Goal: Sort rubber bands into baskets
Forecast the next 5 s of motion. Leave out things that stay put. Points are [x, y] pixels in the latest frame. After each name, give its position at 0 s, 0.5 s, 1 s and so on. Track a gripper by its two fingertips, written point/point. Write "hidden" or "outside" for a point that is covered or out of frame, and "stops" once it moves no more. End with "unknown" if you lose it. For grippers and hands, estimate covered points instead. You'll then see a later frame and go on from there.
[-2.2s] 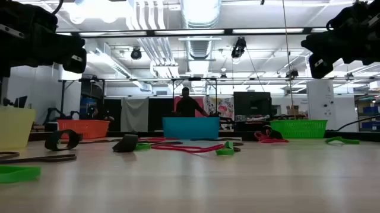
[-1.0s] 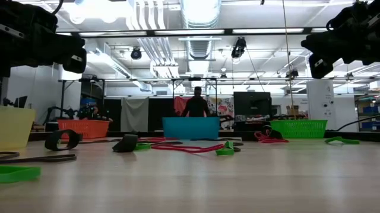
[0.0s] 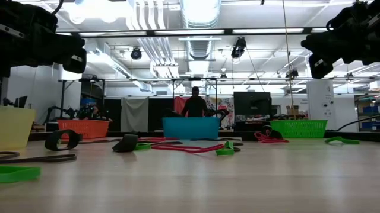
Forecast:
robot's left gripper: [81, 43]/[81, 42] [81, 43]/[81, 42] [81, 43]/[81, 42] [81, 19]/[80, 19] outside [89, 5]/[88, 4] [112, 55]/[112, 54] [125, 66]/[125, 66] [137, 68]/[137, 67] [141, 74]/[141, 73] [145, 75]/[145, 74]
robot's right gripper: [308, 47]/[305, 49] [308, 47]/[305, 49] [308, 47]/[305, 49] [307, 43]/[305, 46] [293, 33]/[292, 36] [273, 63]/[274, 65] [254, 66]/[254, 67] [233, 74]/[233, 75] [254, 120]/[255, 118] [249, 136]/[251, 133] [250, 139]/[251, 138]

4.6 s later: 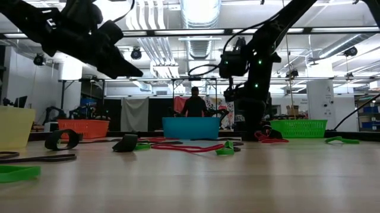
wide black rubber band: [249, 137] [249, 137] [230, 110] [215, 88] [204, 75] [201, 96] [186, 114] hidden hidden hidden hidden
robot's left gripper: [142, 75]/[142, 75] [145, 75]/[145, 75] [148, 69]/[148, 69] [156, 38]/[156, 38] [154, 25]/[154, 24] [154, 25]/[154, 25] [154, 27]/[154, 27] [153, 30]/[152, 30] [152, 31]/[152, 30] [137, 86]/[138, 85] [147, 112]/[147, 112]
robot's right gripper: [250, 139]/[252, 136] [250, 139]/[251, 138] [234, 112]/[234, 112] [197, 71]/[197, 71] [204, 69]/[204, 69] [199, 98]/[199, 98] [193, 104]/[194, 104] [189, 104]/[195, 104] [198, 73]/[204, 75] [252, 62]/[253, 68] [251, 68]/[252, 73]

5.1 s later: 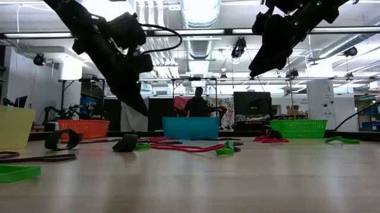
red rubber band: [152, 140] [152, 140] [152, 140] [152, 140] [151, 134] [136, 97] [82, 63] [8, 80] hidden hidden hidden
robot's left gripper: [147, 116]/[147, 116] [147, 127]/[148, 128] [151, 136]/[152, 141] [151, 145]/[152, 145] [158, 124]/[158, 124] [158, 69]/[158, 69] [108, 19]/[108, 19] outside outside [56, 56]/[56, 56] [117, 53]/[117, 53]
robot's right gripper: [251, 68]/[251, 74] [244, 66]/[245, 72] [241, 70]/[242, 76] [241, 70]/[241, 75] [242, 72]/[242, 77] [241, 74]/[242, 79] [242, 74]/[242, 79] [242, 74]/[243, 79] [243, 72]/[242, 78] [239, 66]/[239, 73] [236, 63]/[239, 69]

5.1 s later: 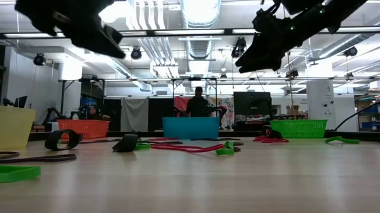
thin black rubber band: [215, 140] [215, 140] [215, 140] [215, 140] [215, 139] [215, 139] [216, 140] [216, 140] [217, 136] [218, 130] [248, 109]
robot's left gripper: [125, 59]/[125, 59] [136, 60]/[136, 60] [136, 55]/[136, 55] [137, 64]/[137, 64] [143, 63]/[143, 63] [143, 62]/[143, 62] [144, 61]/[144, 61] [144, 61]/[144, 61] [144, 61]/[144, 61] [144, 61]/[144, 61] [145, 57]/[145, 57]
robot's right gripper: [236, 64]/[239, 69] [218, 89]/[221, 88] [214, 121]/[217, 118] [211, 139]/[214, 136] [213, 145]/[214, 144] [215, 113]/[215, 113] [211, 104]/[211, 104] [207, 140]/[210, 139] [208, 152]/[208, 152] [208, 120]/[208, 120] [240, 87]/[240, 87]

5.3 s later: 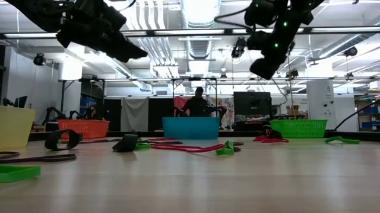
thin black rubber band: [272, 92] [300, 105] [289, 110] hidden hidden hidden hidden hidden hidden hidden hidden
robot's left gripper: [146, 54]/[146, 54] [146, 52]/[146, 52] [147, 50]/[147, 50] [147, 51]/[147, 51] [140, 59]/[140, 59] [106, 77]/[106, 77] [76, 98]/[76, 98] [68, 115]/[66, 114] [58, 129]/[48, 129] [55, 141]/[46, 143] [56, 144]/[55, 144]
robot's right gripper: [266, 76]/[266, 76] [294, 90]/[294, 90] [288, 96]/[288, 96] [286, 100]/[290, 98] [268, 101]/[273, 101] [260, 97]/[262, 97] [256, 94]/[258, 94] stops

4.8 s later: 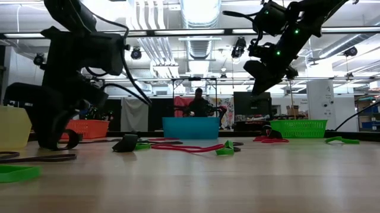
green rubber band: [59, 144] [58, 137] [71, 122] [85, 107] [87, 108] hidden hidden hidden hidden hidden hidden
robot's left gripper: [52, 146]/[45, 148] [61, 131]/[61, 131] [94, 79]/[94, 79] [86, 90]/[86, 90] [87, 103]/[87, 103] [84, 107]/[85, 108] [104, 98]/[106, 98] [130, 63]/[130, 62] [135, 68]/[133, 68] [141, 56]/[140, 57] [136, 60]/[134, 59]
robot's right gripper: [254, 93]/[256, 93] [254, 94]/[256, 93] [254, 94]/[256, 93] [254, 93]/[256, 93] [254, 94]/[256, 94] [255, 96]/[257, 96] [255, 96]/[257, 96] [250, 95]/[251, 95] [245, 88]/[246, 88] [312, 93]/[315, 92] [290, 91]/[293, 91]

